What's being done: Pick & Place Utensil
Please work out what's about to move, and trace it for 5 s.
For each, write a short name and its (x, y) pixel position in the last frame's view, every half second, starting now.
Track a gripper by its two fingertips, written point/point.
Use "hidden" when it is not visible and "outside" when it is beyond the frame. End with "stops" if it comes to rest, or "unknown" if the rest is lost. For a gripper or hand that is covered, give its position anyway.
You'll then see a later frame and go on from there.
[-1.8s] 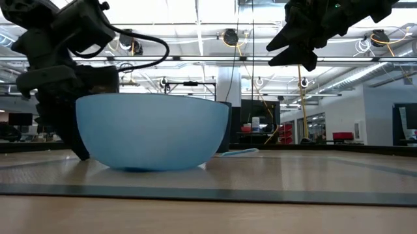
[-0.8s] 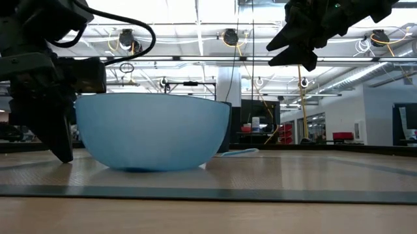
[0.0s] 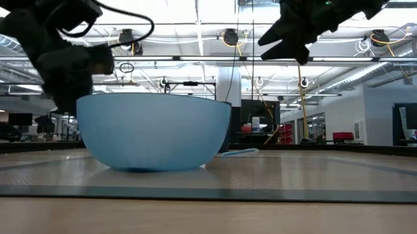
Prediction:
dark tall cup: (218, 127) (218, 127) (218, 127) (218, 127) (218, 127) (219, 127) (222, 127) (223, 122) (230, 98) (240, 81) (254, 71)
robot's left gripper: (93, 134)/(93, 134) (120, 68)/(121, 65) (120, 30)/(120, 26) (121, 32)/(120, 27) (121, 33)/(121, 28) (121, 33)/(121, 29) stops
robot's right gripper: (261, 43)/(264, 56) (237, 56)/(240, 63) (224, 80)/(225, 84) (223, 98)/(222, 100) (222, 102)/(222, 103) (222, 108)/(222, 108) (222, 108)/(222, 108) (226, 105)/(226, 105) (231, 79)/(231, 79) (242, 57)/(242, 57) (255, 44)/(255, 44)

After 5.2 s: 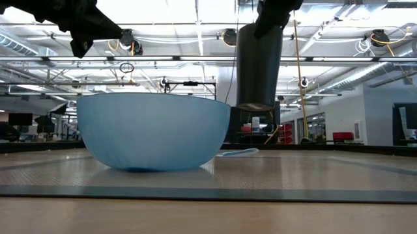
dark tall cup: (258, 68) (270, 81) (278, 95) (280, 100) (281, 104) (280, 106) (279, 106) (279, 106) (285, 102) (289, 109) (290, 109)
robot's right gripper: (259, 38)/(259, 38) (268, 43)/(268, 43) (277, 58)/(277, 58) (281, 70)/(281, 70) (282, 59)/(281, 65) (281, 56)/(279, 66) (284, 73)/(282, 80) (286, 80)/(286, 80) (291, 84)/(291, 84) (292, 86)/(292, 87) (295, 85)/(295, 86)

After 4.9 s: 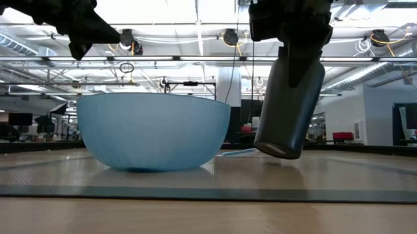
dark tall cup: (290, 109) (289, 112) (276, 109) stops
robot's left gripper: (119, 40)/(119, 37) (119, 40)/(119, 37) (119, 40)/(119, 37) (118, 41)/(118, 37) (119, 42)/(119, 38) (122, 49)/(122, 46) (128, 41)/(129, 37) stops
robot's right gripper: (295, 85)/(295, 86) (295, 82)/(293, 88) (284, 72)/(283, 82) (280, 67)/(279, 78) (280, 45)/(279, 58) (263, 7)/(261, 21) (246, 23)/(248, 31) (218, 16)/(219, 24) (204, 27)/(206, 32) (206, 78)/(209, 83) (235, 100)/(234, 102)

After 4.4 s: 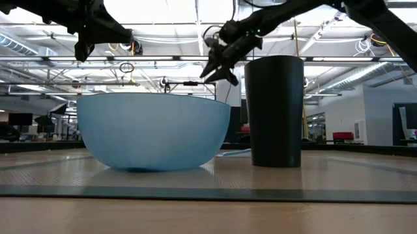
light blue utensil: (236, 153) (236, 153) (236, 153) (236, 153) (236, 153) (236, 153) (237, 153) (237, 153) (248, 153) (263, 153) (268, 153)
robot's left gripper: (130, 40)/(130, 36) (128, 38)/(129, 34) (128, 39)/(129, 35) (129, 40)/(129, 36) (129, 40)/(129, 36) (129, 41)/(130, 37) (136, 51)/(137, 47) (136, 50)/(137, 46) (136, 50)/(137, 46) (138, 47)/(139, 43) (136, 44)/(137, 40)
robot's right gripper: (203, 74)/(206, 78) (231, 95)/(232, 97) (243, 121)/(239, 122) (246, 135)/(239, 136) (243, 145)/(235, 143) (246, 154)/(238, 153) (242, 146)/(236, 145) (235, 145)/(227, 143) (239, 154)/(232, 152) (243, 155)/(242, 155) (244, 155)/(243, 155)

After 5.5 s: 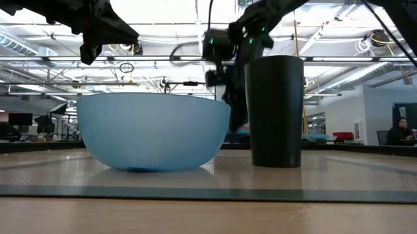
light blue utensil: (276, 133) (270, 86) (264, 39) (263, 1) (272, 1) (267, 6) (273, 32) (279, 58) (281, 75) (277, 78) (274, 81)
robot's right gripper: (238, 131)/(238, 131) (228, 63)/(228, 63) outside outside outside outside outside (277, 1)/(277, 1) (270, 15)/(270, 15) (271, 12)/(269, 19) outside/(270, 9)

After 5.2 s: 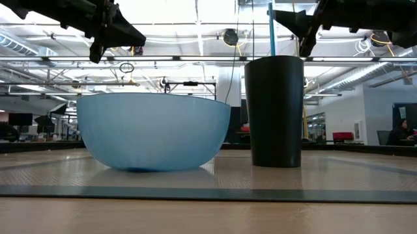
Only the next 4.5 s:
robot's left gripper: (144, 42)/(145, 39) (144, 42)/(145, 39) (147, 32)/(148, 28) outside outside (137, 4)/outside (106, 14)/(103, 10) (85, 13)/(81, 9) (85, 10)/(81, 6) (95, 54)/(92, 51)
robot's right gripper: outside/(270, 13) outside outside outside/(318, 18) (337, 23)/(321, 47) (334, 37)/(319, 58) (334, 37)/(320, 60) (330, 38)/(318, 60) (328, 40)/(317, 61) (330, 59)/(320, 79)

